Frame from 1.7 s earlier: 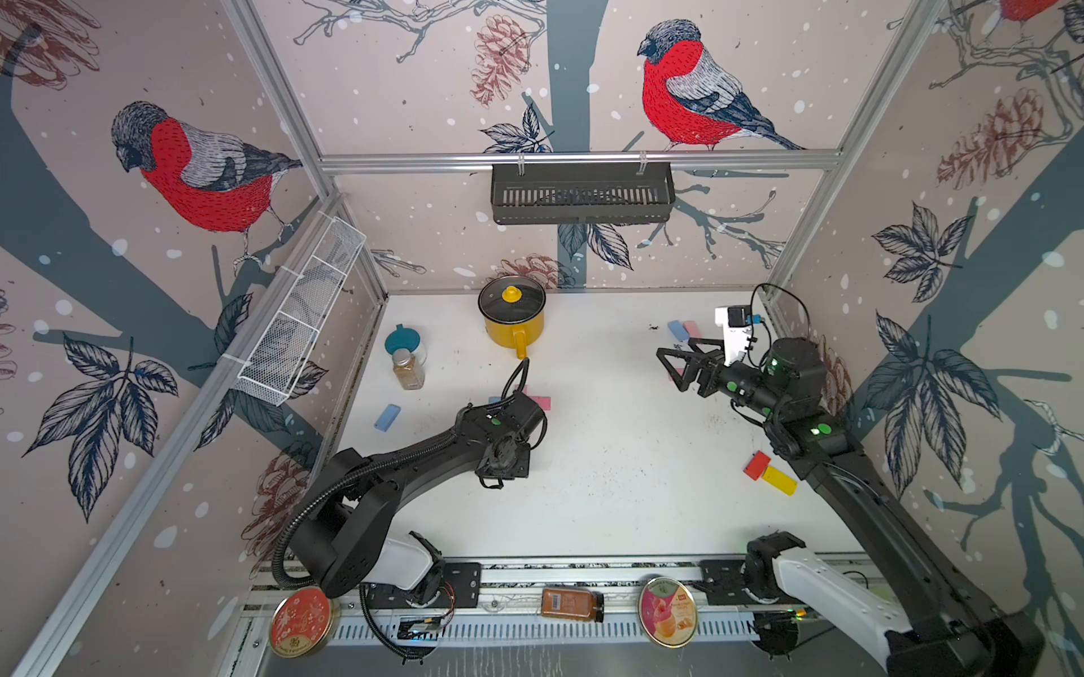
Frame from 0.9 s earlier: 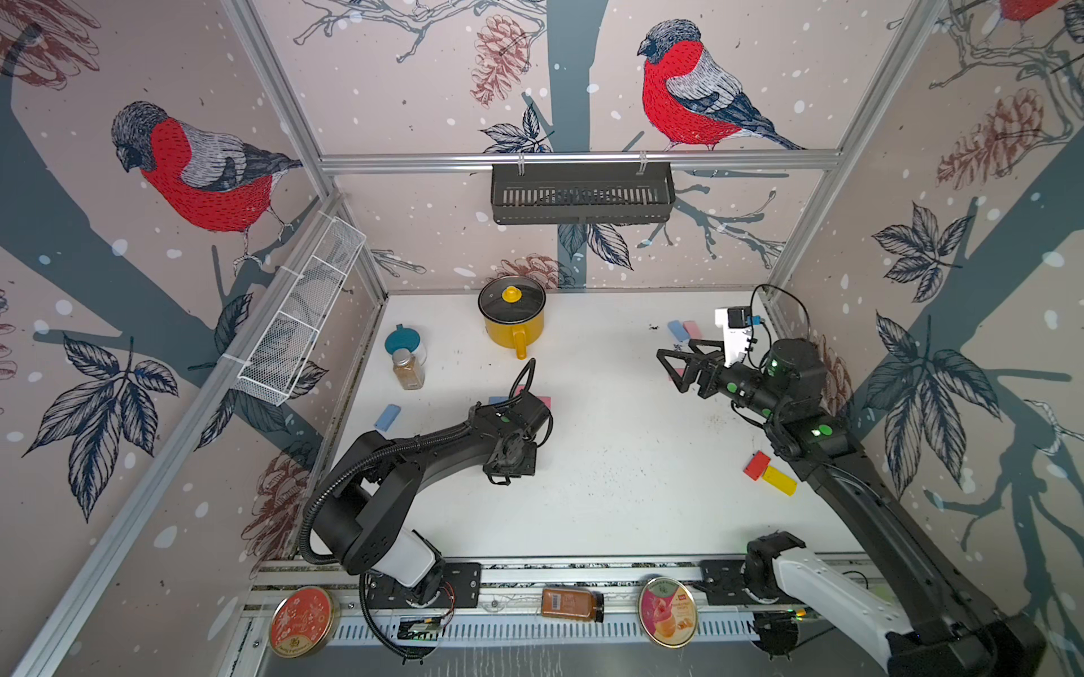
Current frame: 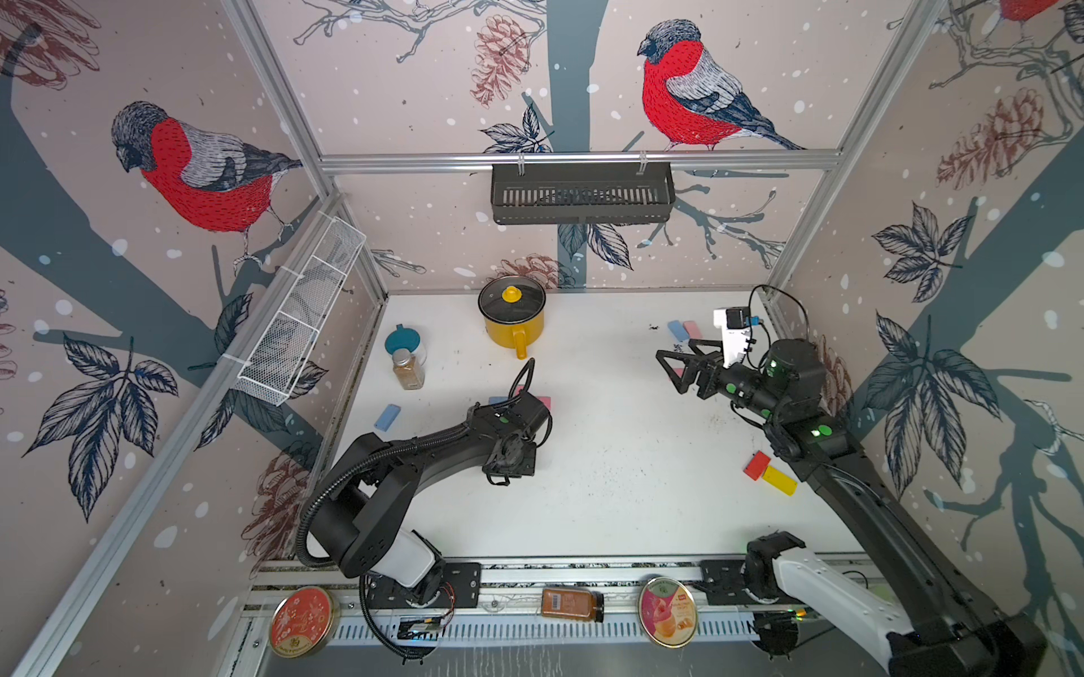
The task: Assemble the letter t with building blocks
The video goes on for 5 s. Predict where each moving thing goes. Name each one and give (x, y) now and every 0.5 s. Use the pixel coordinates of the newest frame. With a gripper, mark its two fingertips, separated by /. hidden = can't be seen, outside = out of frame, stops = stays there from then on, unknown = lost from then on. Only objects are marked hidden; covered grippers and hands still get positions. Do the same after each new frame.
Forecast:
robot's left gripper: (513, 468)/(517, 468) (512, 463)/(517, 463) (506, 447)/(525, 448) (486, 350)/(531, 348) (490, 322)/(534, 327) (458, 331)/(506, 331) stops
robot's right gripper: (659, 353)/(688, 342) (658, 353)/(688, 342) (658, 353)/(688, 343) (672, 361)/(708, 362) (658, 400)/(684, 404) (566, 429)/(571, 429) (536, 443)/(538, 443) (529, 446)/(530, 446) stops

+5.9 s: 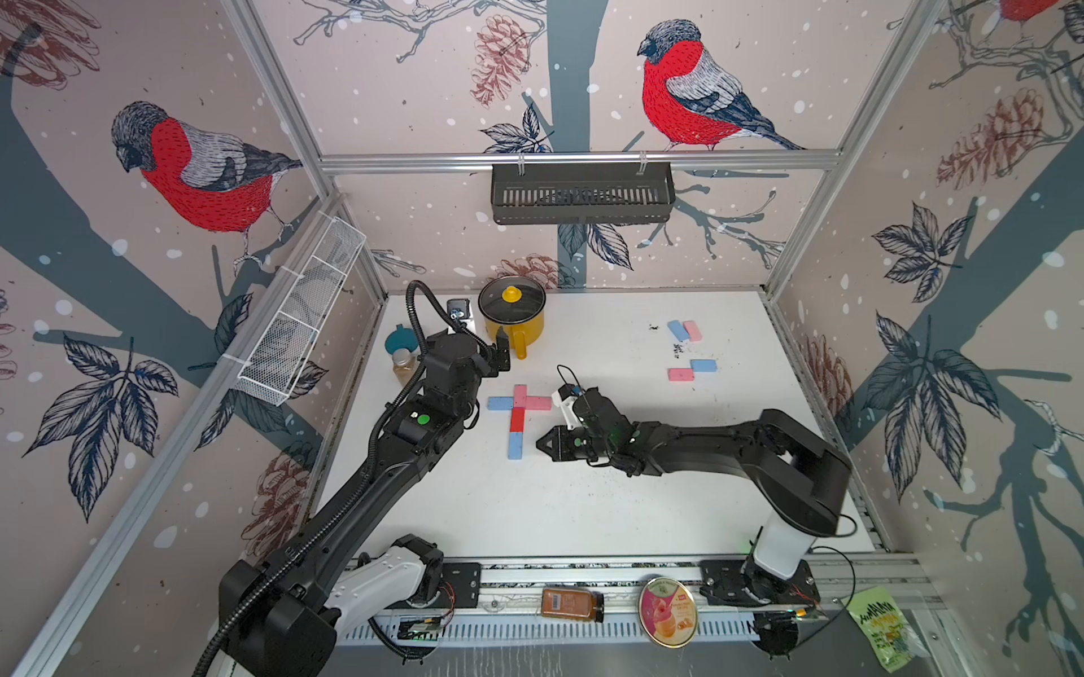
yellow block: hidden hidden (779, 481) (779, 481) (779, 481) (779, 481) (779, 481) (780, 476) (779, 471) (775, 464) (772, 459)
robot's left gripper: (451, 330)/(500, 329) (483, 327)/(529, 340) (512, 301)/(555, 321) (514, 323)/(556, 342) stops
robot's right gripper: (537, 444)/(540, 444) (633, 404)/(671, 400) (709, 394)/(753, 411) (756, 413)/(789, 450) (768, 437)/(790, 480) (768, 435)/(788, 480) (764, 452)/(782, 499) (767, 450)/(787, 495) (760, 425)/(784, 467) (752, 415)/(779, 453) (774, 431)/(804, 472)

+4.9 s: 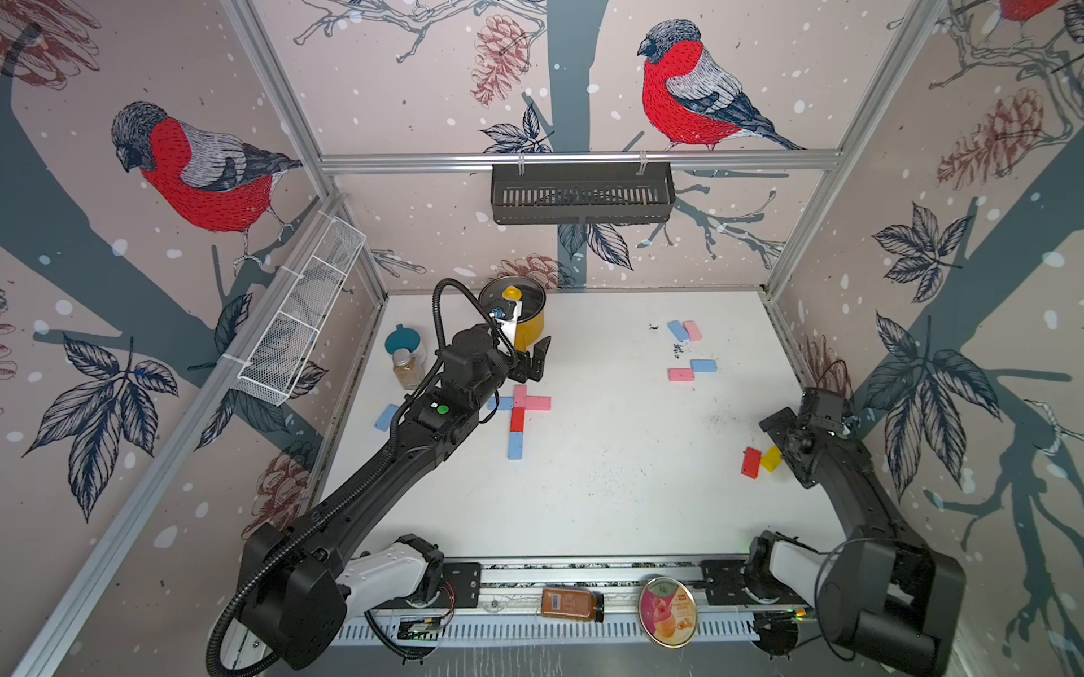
yellow block: (772, 459) (770, 460) (764, 458) (751, 452) (739, 447) (728, 438) hidden (637, 393) (575, 417) (551, 436) (541, 445)
robot's left gripper: (506, 324)/(549, 338) (508, 326)/(551, 341) (508, 326)/(550, 341) (507, 326)/(549, 341) (503, 326)/(547, 340) (501, 325)/(545, 339) (496, 323)/(541, 336) (458, 320)/(507, 321) (435, 322)/(485, 318) stops
robot's right gripper: (774, 427)/(803, 468) (765, 437)/(793, 471) (761, 440)/(784, 465) (763, 445)/(772, 454) (735, 434)/(746, 441) (720, 427)/(733, 432) (689, 405)/(702, 406) (621, 399)/(630, 390) (564, 425)/(567, 412) (546, 443)/(546, 430) (536, 452)/(536, 439)

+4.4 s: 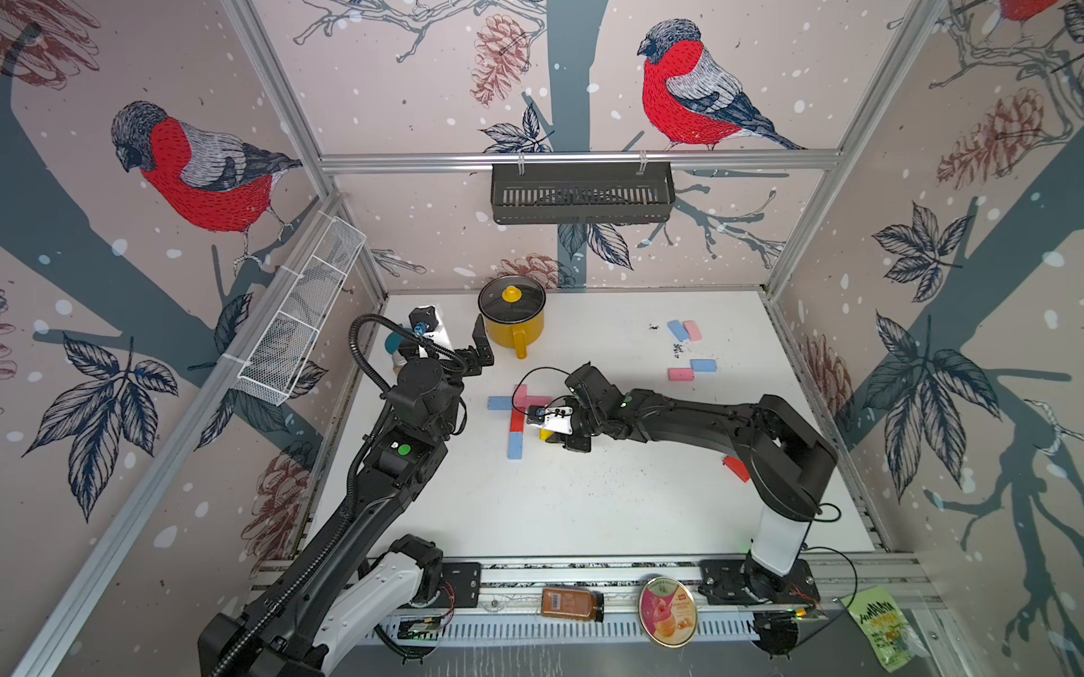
yellow block: (554, 433) (542, 445) stops
robot's right gripper: (548, 440)/(548, 427) (537, 451)/(537, 438) (533, 451)/(533, 439) (530, 452)/(530, 440) (529, 455)/(530, 443) (529, 457)/(530, 445) (529, 462)/(530, 443) (532, 455)/(537, 425) (556, 427)/(562, 415) (556, 452)/(557, 451) (553, 456)/(554, 455)

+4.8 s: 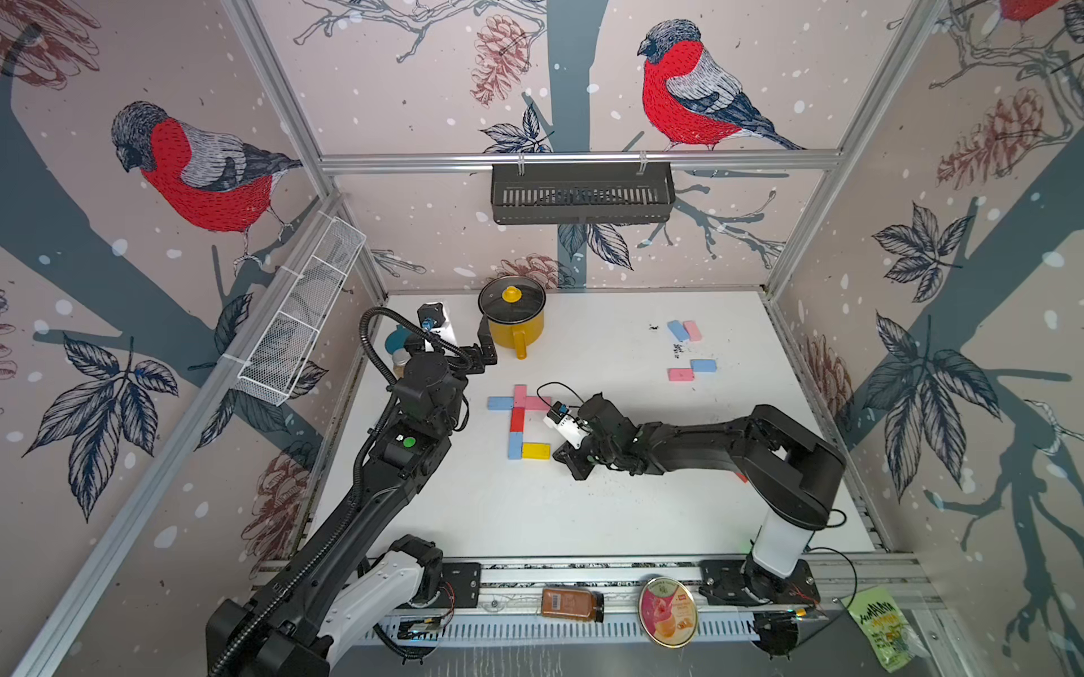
robot's left gripper: (433, 320)/(484, 316) (433, 320)/(484, 316) (433, 320)/(484, 316) (433, 320)/(484, 316) (436, 320)/(486, 317) (476, 315)/(522, 328) (527, 297)/(571, 320) (520, 312)/(564, 335) stops
robot's right gripper: (554, 457)/(555, 455) (552, 457)/(553, 456) (550, 457)/(551, 455) (550, 457)/(551, 455) (563, 451)/(573, 438) (644, 393)/(683, 373) (688, 383)/(732, 386) (714, 409)/(750, 432) (717, 424)/(750, 452) (717, 432)/(750, 462) (693, 439)/(726, 467)

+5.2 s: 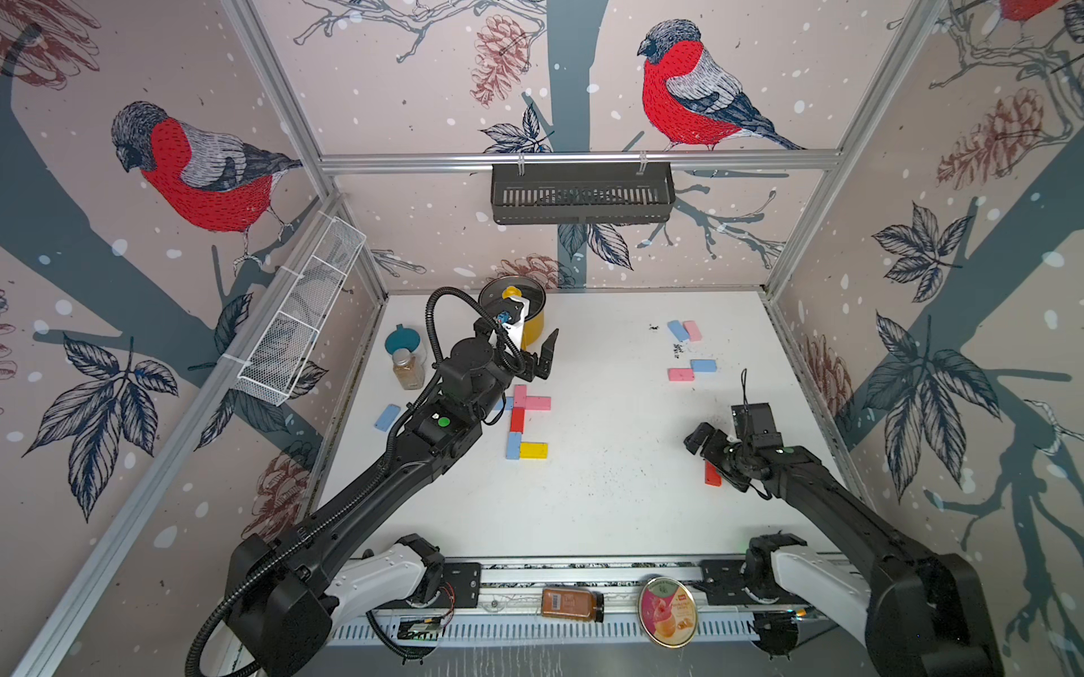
red block: (713, 472) (710, 474) (710, 472) (708, 471) (703, 449) (689, 424) (653, 405) (633, 393) (626, 387) stops
robot's right gripper: (686, 441)/(720, 468) (686, 452)/(718, 474) (697, 461)/(717, 473) (701, 464)/(714, 470) (702, 445)/(714, 451) (685, 415)/(697, 418) (643, 400)/(654, 402) (626, 388)/(637, 390) (619, 383)/(630, 384) (606, 377)/(630, 381) (613, 352)/(651, 357)

